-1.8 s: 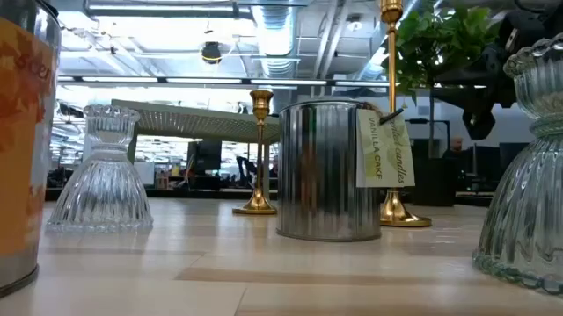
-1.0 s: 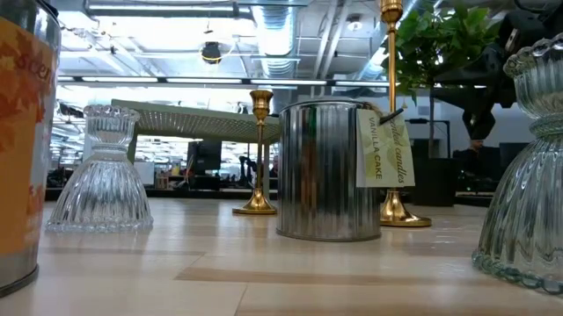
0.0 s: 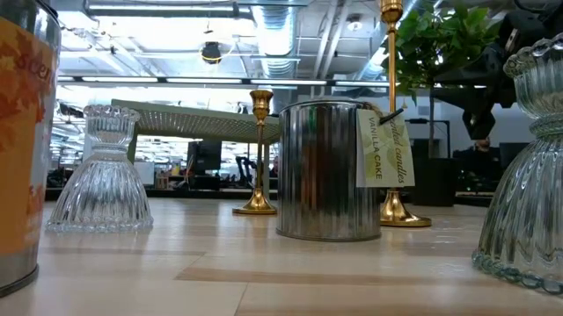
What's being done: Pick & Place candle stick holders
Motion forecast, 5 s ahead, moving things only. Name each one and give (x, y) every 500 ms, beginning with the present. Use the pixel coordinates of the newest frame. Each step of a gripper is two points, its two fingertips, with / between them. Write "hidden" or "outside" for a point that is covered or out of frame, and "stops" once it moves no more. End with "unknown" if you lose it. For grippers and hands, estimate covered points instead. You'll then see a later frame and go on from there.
tall gold candlestick holder: (392, 112) (392, 112) (392, 112) (392, 112) (392, 112) (392, 112) (392, 112) (392, 112) (392, 110) (373, 64) (338, 16)
right gripper: (435, 78)/(432, 92) (435, 78)/(432, 92) (432, 72)/(429, 87) (453, 10)/(442, 25) (461, 12)/(445, 30) (448, 49)/(439, 51) (414, 77)/(418, 67) (376, 89)/(390, 71) (367, 86)/(378, 77) (356, 43)/(362, 40) (333, 0)/(339, 0)

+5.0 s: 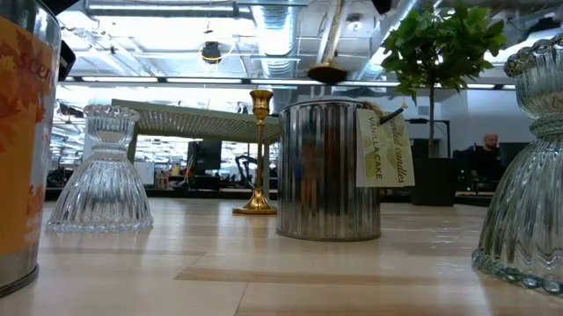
tall gold candlestick holder: (338, 16) (281, 40) (258, 58) (260, 63) (263, 68) (264, 72) (264, 74) stops
right gripper: (333, 0)/(339, 0) (276, 17)/(281, 17) (252, 42)/(258, 42) (255, 52)/(260, 52) (258, 62)/(263, 62) (259, 70)/(264, 70) (258, 75)/(263, 75) (257, 80)/(263, 80) (259, 83)/(265, 84) (255, 84)/(268, 87) (276, 60)/(291, 67)

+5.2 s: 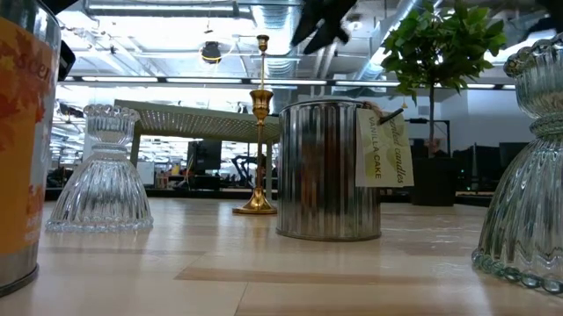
short gold candlestick holder: (259, 153) (259, 153) (259, 153) (259, 153) (259, 153) (259, 153) (261, 138) (263, 120) (296, 28) (302, 50) (287, 71)
right gripper: (292, 45)/(305, 53) outside outside (312, 91)/(308, 68) (295, 117)/(291, 103) (256, 130)/(266, 136) (252, 118)/(263, 125) (257, 102)/(265, 103) (295, 11)/(300, 11) (298, 39)/(303, 40) (281, 62)/(287, 63)

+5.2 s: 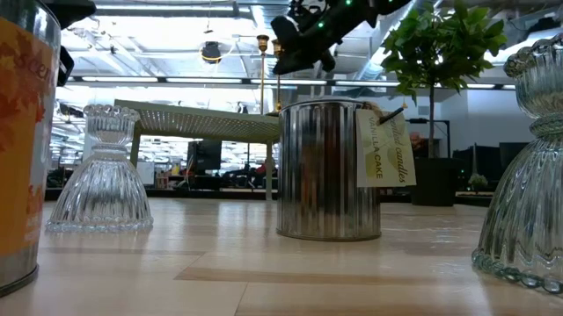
right gripper: (273, 71)/(279, 72) (271, 81)/(277, 81) (270, 80)/(277, 80) (271, 75)/(277, 75) (271, 78)/(277, 79) (271, 79)/(277, 80) (271, 80)/(278, 81) (271, 73)/(282, 78) (327, 40)/(334, 52) (366, 34)/(371, 58) (345, 76)/(361, 96)

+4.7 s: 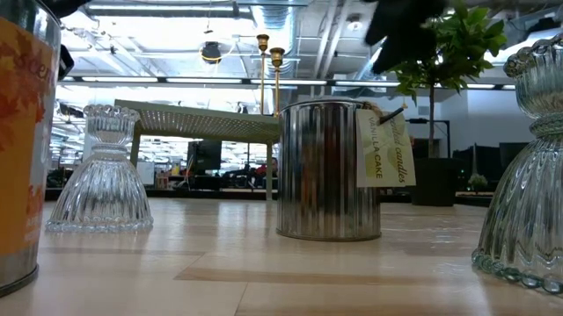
silver vanilla cake candle tin: (329, 170) (329, 170) (304, 167) (278, 165) (250, 160) (214, 148) (190, 157) (184, 159) (197, 173) (204, 176) (202, 176)
right gripper: (367, 43)/(373, 72) (331, 98)/(354, 112) (310, 109)/(327, 118) (290, 119)/(300, 123) (267, 125)/(272, 125) (233, 112)/(239, 112) (204, 120)/(210, 122) (199, 123)/(205, 125) (203, 107)/(215, 116) (255, 29)/(268, 46) (327, 14)/(336, 28)

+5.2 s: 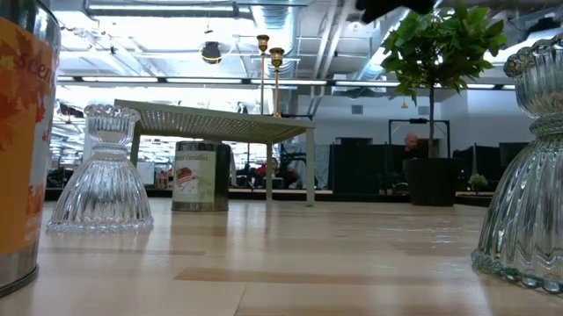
left gripper: outside outside (267, 64)/(261, 61) (245, 92)/(240, 89) (222, 119)/(218, 116) (228, 103)/(225, 99) (206, 105)/(204, 103) (195, 123)/(194, 121) (204, 130)/(203, 127) (194, 149)/(195, 147) (192, 147)/(193, 147)

